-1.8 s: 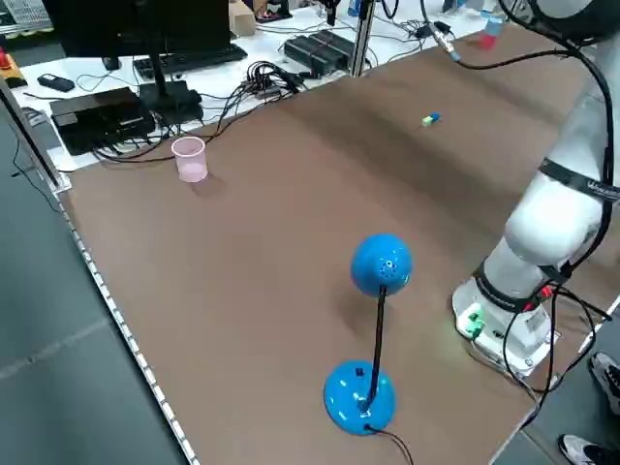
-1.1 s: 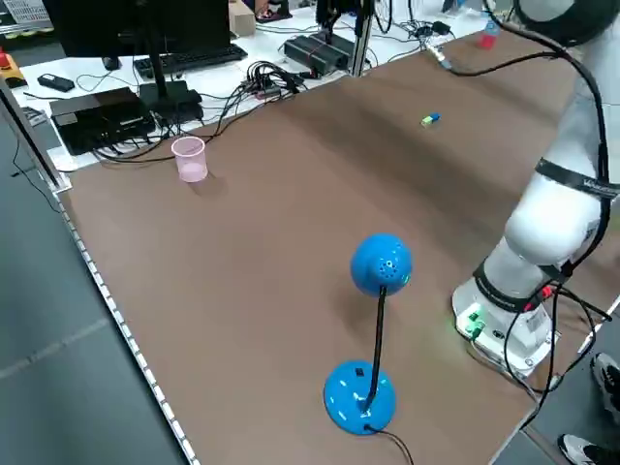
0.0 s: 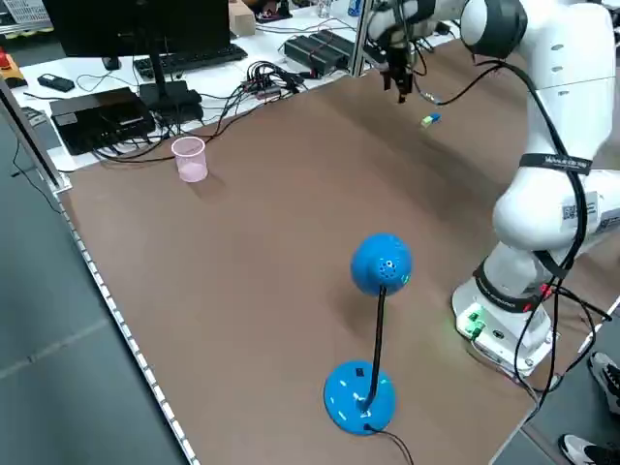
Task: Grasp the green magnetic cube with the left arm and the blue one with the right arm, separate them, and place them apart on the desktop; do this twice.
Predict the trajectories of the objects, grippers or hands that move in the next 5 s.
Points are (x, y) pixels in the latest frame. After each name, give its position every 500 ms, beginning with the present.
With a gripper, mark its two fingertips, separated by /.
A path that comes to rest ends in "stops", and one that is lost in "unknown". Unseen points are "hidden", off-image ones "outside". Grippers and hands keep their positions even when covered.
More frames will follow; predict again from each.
left gripper: (387, 89)/(401, 103) (400, 105)/(420, 115) (407, 110)/(425, 121) (414, 116)/(430, 127) (416, 118)/(431, 128) (418, 120)/(432, 128) (419, 122)/(432, 129) (420, 123)/(432, 129) (421, 123)/(430, 128) (418, 120)/(425, 124) (401, 104)/(406, 107)
right gripper: outside outside outside (462, 101)/(477, 105) (453, 105)/(467, 110) (443, 108)/(457, 115) (436, 112)/(448, 119) (434, 113)/(442, 119) stops

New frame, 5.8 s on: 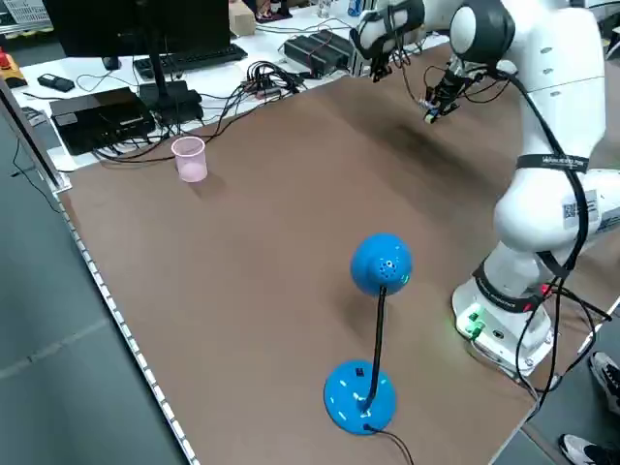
green magnetic cube: (375, 79) (366, 88) (356, 96) stops
left gripper: (373, 78)/(377, 81) (370, 82)/(379, 87) (366, 85)/(381, 93) (377, 84)/(395, 97) (391, 94)/(411, 108) (408, 110)/(427, 121) (421, 118)/(437, 127) (421, 118)/(435, 126) (421, 118)/(433, 125) stops

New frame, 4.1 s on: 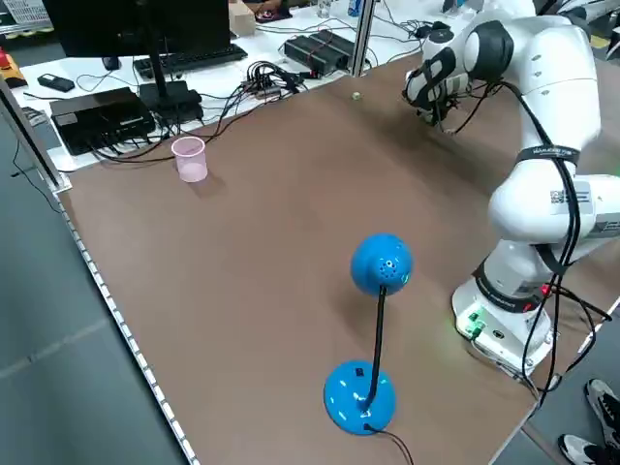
left gripper: (421, 118)/(433, 125) (422, 118)/(432, 124) (423, 118)/(430, 123) (415, 116)/(421, 119) (428, 128)/(435, 130) (457, 150)/(465, 151) (465, 150)/(477, 153) (458, 136)/(475, 140) (444, 118)/(465, 126) (413, 94)/(432, 108) (417, 101)/(435, 114)

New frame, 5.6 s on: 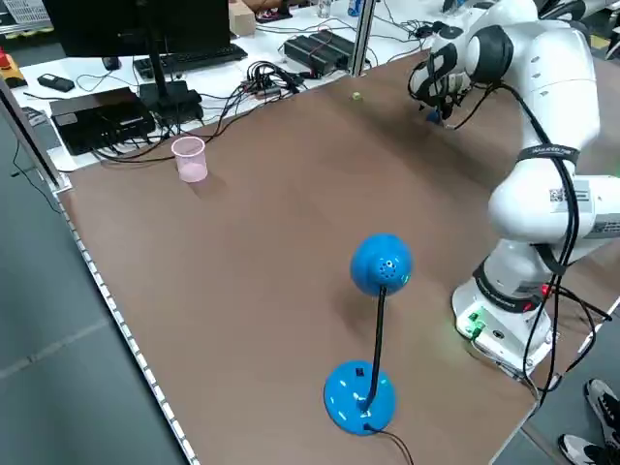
left gripper: (421, 109)/(440, 122) (425, 113)/(440, 123) (425, 115)/(438, 122) (425, 116)/(435, 121) (426, 116)/(434, 120) (426, 116)/(432, 120) stops
right gripper: (437, 101)/(452, 111) (438, 101)/(453, 112) (437, 102)/(452, 113) (435, 104)/(449, 114) (433, 106)/(445, 115) (432, 108)/(442, 115) (431, 109)/(438, 114) (432, 108)/(439, 113) (433, 106)/(440, 111) (448, 108)/(455, 112) (470, 111)/(478, 116)

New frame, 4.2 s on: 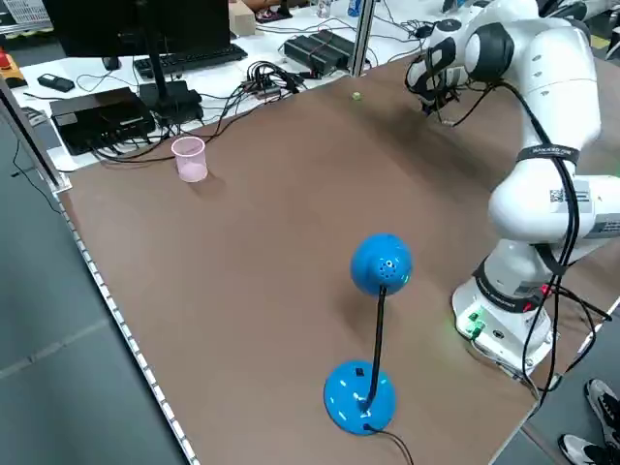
blue magnetic cube: hidden hidden hidden (494, 118) (486, 121) (478, 124) (474, 126) (474, 126) (474, 126) (466, 107) (458, 88)
left gripper: (424, 112)/(429, 115) (425, 112)/(430, 115) (426, 112)/(431, 115) (428, 108)/(435, 112) (432, 97)/(444, 103) (436, 87)/(453, 94) (438, 80)/(458, 89) outside outside outside outside
right gripper: (434, 106)/(441, 110) (457, 109)/(464, 114) (479, 112)/(487, 117) (497, 114)/(505, 119) (506, 115)/(516, 120) (516, 115)/(527, 121) (512, 117)/(525, 121) (490, 120)/(504, 122) (467, 123)/(482, 122) (461, 104)/(473, 105) (455, 85)/(463, 88)

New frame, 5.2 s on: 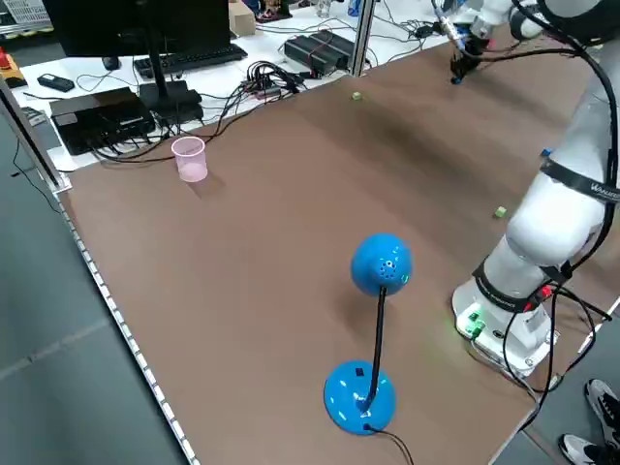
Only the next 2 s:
blue magnetic cube: (455, 80) (437, 77) (430, 78) (427, 81) (426, 81)
right gripper: (452, 78)/(459, 81) (435, 75)/(441, 78) (432, 65)/(442, 69) (433, 54)/(448, 57) outside

